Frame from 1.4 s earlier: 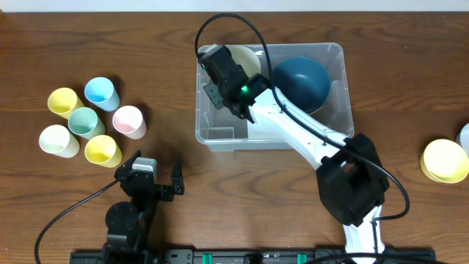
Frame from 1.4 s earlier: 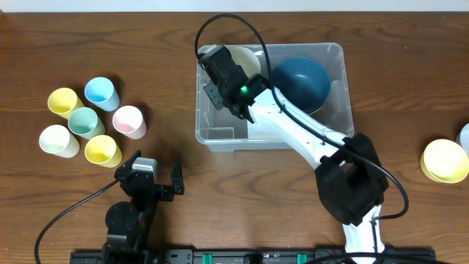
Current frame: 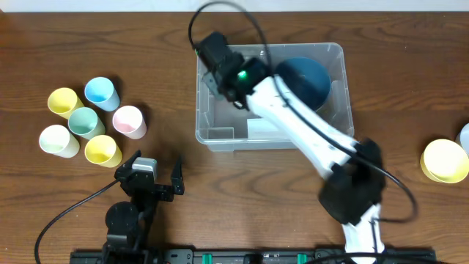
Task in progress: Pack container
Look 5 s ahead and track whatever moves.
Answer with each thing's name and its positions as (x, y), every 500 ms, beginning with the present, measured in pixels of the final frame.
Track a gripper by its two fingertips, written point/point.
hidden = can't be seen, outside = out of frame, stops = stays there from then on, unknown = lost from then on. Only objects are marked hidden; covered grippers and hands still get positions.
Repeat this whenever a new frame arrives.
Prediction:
small yellow bowl: (445, 161) (445, 161) (445, 161) (445, 161) (444, 161) (442, 162) (439, 163) (433, 165) (419, 141) (375, 61) (276, 42)
robot's right gripper: (219, 74)/(233, 65) (353, 60)/(379, 64) (415, 117)/(429, 130) (431, 132)/(446, 146) (424, 146)/(437, 159) (423, 155)/(428, 162) (415, 150)/(424, 160) (418, 151)/(418, 151) (405, 124)/(405, 124) (360, 40)/(360, 40) (239, 59)/(239, 59)

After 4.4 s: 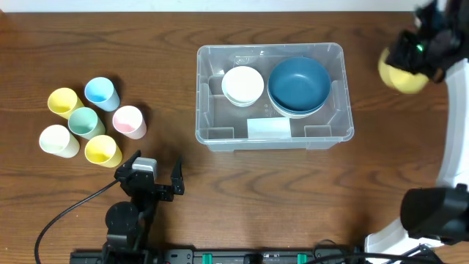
small yellow bowl: (403, 70) (284, 37) (244, 62) (242, 68) (243, 84) stops
robot's right gripper: (384, 52)/(384, 52) (252, 52)/(252, 52) (230, 79)/(230, 79) (227, 83)/(227, 83) (224, 93)/(237, 83) (279, 44)/(305, 36) (436, 75)/(461, 90) (466, 129)/outside (463, 126)/outside outside (462, 137)/outside

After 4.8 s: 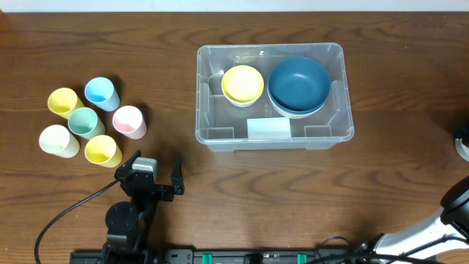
small pale grey bowl: (468, 142) (467, 151) (453, 149) (385, 102) (317, 55) (262, 18) hidden hidden hidden (243, 83) (243, 83)
robot's right gripper: (461, 135)/outside (461, 144)/outside (463, 149)/(464, 149) (418, 107)/(418, 107) (349, 7)/(349, 7) (229, 41)/(229, 41) (223, 74)/(223, 74) (225, 84)/(225, 84) (221, 86)/(231, 81) (222, 89)/(233, 83) (320, 22)/(360, 24)

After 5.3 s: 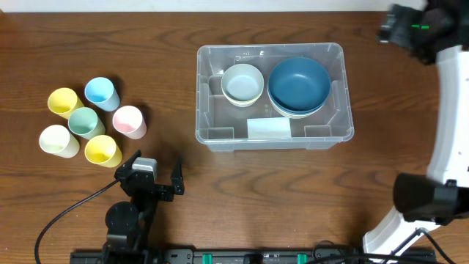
pink cup: (130, 122) (130, 122) (130, 122) hidden hidden (130, 122) (130, 123) (135, 129) (161, 87) hidden hidden
robot's left gripper: (141, 152)/(178, 156) (141, 152)/(178, 156) (148, 157)/(183, 160) (141, 133)/(181, 135) (146, 123)/(184, 123) (122, 123)/(153, 114) (140, 128)/(155, 123) (146, 125)/(147, 125) (173, 93)/(174, 94) (249, 111)/(250, 112) (256, 118)/(257, 119)
robot's right gripper: (398, 32)/(440, 52) (444, 51)/outside stops

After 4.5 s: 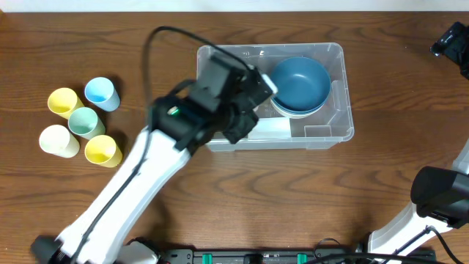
light blue cup: (102, 94) (102, 94) (102, 94) (102, 94) (102, 94) (102, 94) (102, 94) hidden (103, 94) (106, 96) (118, 98)
robot's left gripper: (249, 111)/(250, 112) (256, 118)/(257, 119) (264, 123)/(265, 124) (266, 123)/(267, 124) (261, 110)/(274, 132) (257, 100)/(275, 127) (210, 76)/(243, 97) (94, 95)/(131, 82) (104, 86)/(137, 79) (114, 93)/(125, 91) (127, 99)/(128, 99)

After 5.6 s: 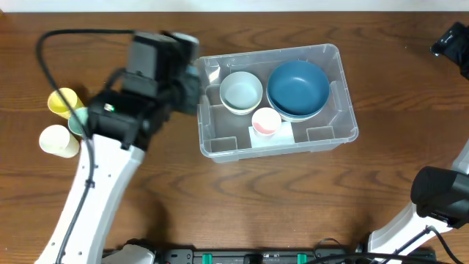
light blue cup: (185, 75) hidden hidden hidden (267, 120) stops
yellow cup: hidden (103, 151) (103, 151) hidden hidden (104, 151) (105, 152) (109, 154) (128, 150) (157, 135) (177, 118)
robot's left gripper: (199, 86)/(199, 86) (264, 126)/(265, 127) (271, 129)/(271, 130) (250, 109)/(268, 130) (149, 79)/(182, 83) (103, 142)/(132, 131) (103, 159)/(129, 146) (118, 152)/(119, 151) (144, 142)/(145, 142) (153, 123)/(154, 123) (184, 125)/(185, 125)

